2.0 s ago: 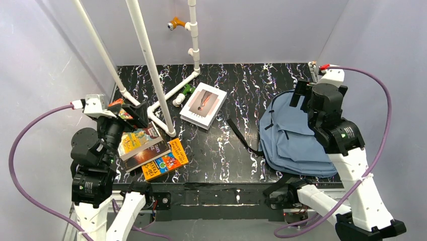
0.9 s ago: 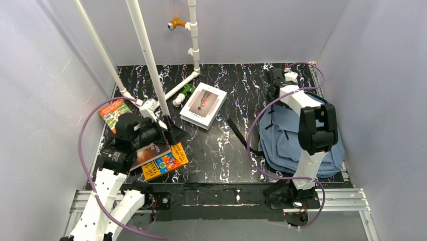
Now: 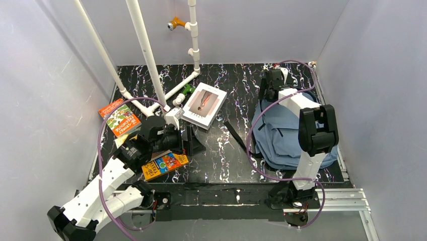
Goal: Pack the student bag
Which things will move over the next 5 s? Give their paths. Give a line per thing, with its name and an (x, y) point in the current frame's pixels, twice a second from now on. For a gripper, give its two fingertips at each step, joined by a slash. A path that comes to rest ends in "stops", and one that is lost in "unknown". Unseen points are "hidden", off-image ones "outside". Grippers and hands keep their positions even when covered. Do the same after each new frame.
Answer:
blue backpack: (295, 131) (294, 130) (290, 129) (285, 125) (279, 122) (276, 120) (276, 119) (272, 113) (270, 113) (270, 120) (271, 124)
left gripper: (191, 155)/(206, 148) (190, 155)/(204, 148) (194, 156)/(209, 150) (202, 158)/(216, 153) (210, 161)/(224, 157) (224, 164)/(237, 161) (226, 168)/(238, 163) (229, 166)/(240, 160) (245, 153)/(256, 146) (249, 149)/(260, 149) (251, 153)/(263, 155)
right gripper: (260, 99)/(270, 100) (268, 85)/(273, 87) (265, 93)/(271, 96) (264, 108)/(272, 111) (263, 122)/(273, 126) (275, 136)/(284, 143) (282, 150)/(288, 158) (279, 139)/(284, 148) (276, 136)/(282, 145) (279, 143)/(288, 150) (277, 147)/(287, 155)

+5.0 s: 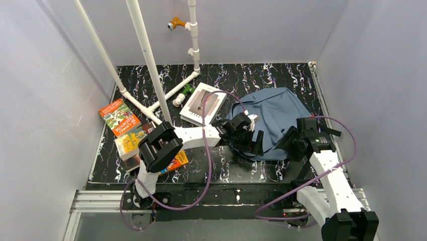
left gripper: (252, 154)/(263, 155) (252, 161)/(264, 162) (253, 161)/(264, 161) (258, 155)/(267, 155) (264, 148)/(269, 149) (266, 145)/(270, 145) (264, 145)/(268, 146) (262, 146)/(266, 148) (254, 145)/(258, 144) (241, 145)/(245, 143) (245, 144)/(252, 143)
right gripper: (276, 147)/(287, 155) (277, 153)/(286, 160) (281, 155)/(287, 162) (281, 154)/(287, 160) (281, 153)/(286, 158) (281, 152)/(286, 158) (280, 152)/(286, 158) (272, 149)/(281, 156) (276, 145)/(283, 151) (279, 138)/(286, 142) (268, 131)/(281, 133)

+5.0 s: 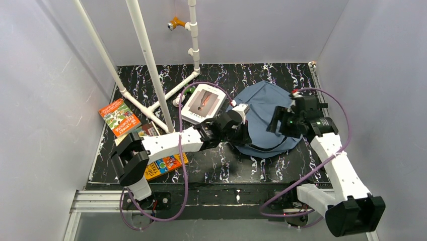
blue backpack: (270, 119) (270, 119) (268, 120) (269, 119) (270, 121) (270, 123) (269, 123) (269, 123) (281, 123) (273, 126) (271, 127)
left gripper: (246, 144)/(252, 142) (241, 147)/(247, 145) (237, 149)/(242, 147) (227, 145)/(231, 141) (229, 143)/(235, 140) (236, 149)/(246, 147) (240, 152)/(248, 151) (241, 152)/(246, 151) (237, 143)/(241, 140) (228, 142)/(232, 139) (228, 143)/(232, 139)
right gripper: (268, 130)/(281, 133) (254, 146)/(266, 152) (251, 143)/(260, 155) (263, 143)/(270, 149) (268, 144)/(273, 149) (268, 145)/(273, 149) (268, 145)/(273, 149) (269, 145)/(273, 150) (274, 144)/(279, 149) (267, 147)/(278, 153) (255, 141)/(267, 143)

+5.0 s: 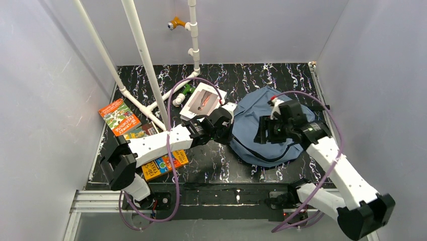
blue backpack: (272, 127) (271, 128) (270, 130) (270, 130) (269, 130) (268, 130) (268, 130) (267, 129) (266, 132) (270, 138) (268, 138)
left gripper: (228, 142)/(232, 139) (228, 144)/(233, 140) (228, 146)/(233, 142) (228, 145)/(233, 142) (227, 145)/(232, 141) (225, 144)/(230, 140) (224, 143)/(229, 139) (223, 138)/(227, 134) (224, 120)/(228, 118) (228, 137)/(232, 134) (227, 137)/(231, 134)
right gripper: (256, 141)/(268, 142) (247, 145)/(253, 147) (240, 148)/(247, 151) (242, 147)/(248, 150) (246, 150)/(252, 152) (249, 159)/(256, 159) (249, 162)/(255, 164) (248, 158)/(255, 162) (250, 150)/(256, 157) (237, 153)/(246, 156) (236, 154)/(244, 160)

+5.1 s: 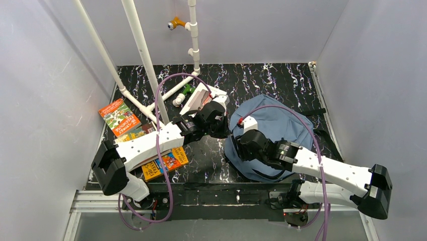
left gripper: (226, 137)/(230, 134) (226, 138)/(230, 135) (226, 138)/(230, 135) (229, 132)/(233, 130) (236, 127)/(240, 126) (237, 117)/(241, 116) (234, 109)/(238, 107) (227, 123)/(237, 125) (220, 142)/(232, 143) stops
right gripper: (236, 154)/(244, 160) (237, 156)/(243, 161) (237, 157)/(243, 162) (239, 159)/(246, 166) (240, 163)/(247, 170) (237, 162)/(244, 168) (239, 151)/(248, 154) (250, 150)/(260, 151) (244, 154)/(254, 154) (242, 153)/(252, 153) (240, 153)/(250, 153)

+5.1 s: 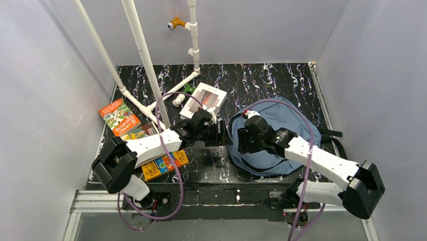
left gripper: (220, 146)/(233, 144) (223, 149)/(234, 148) (225, 152)/(231, 151) (226, 151)/(235, 148) (225, 146)/(242, 141) (238, 138)/(251, 133) (248, 131)/(256, 129) (256, 127)/(261, 125) (254, 129)/(260, 126) (246, 128)/(254, 124) (241, 127)/(250, 123)
right gripper: (240, 152)/(250, 153) (246, 163)/(254, 162) (247, 163)/(253, 166) (250, 157)/(255, 164) (254, 152)/(259, 161) (255, 149)/(259, 160) (258, 143)/(261, 154) (261, 140)/(268, 147) (257, 146)/(269, 150) (251, 135)/(259, 141) (246, 128)/(252, 134)

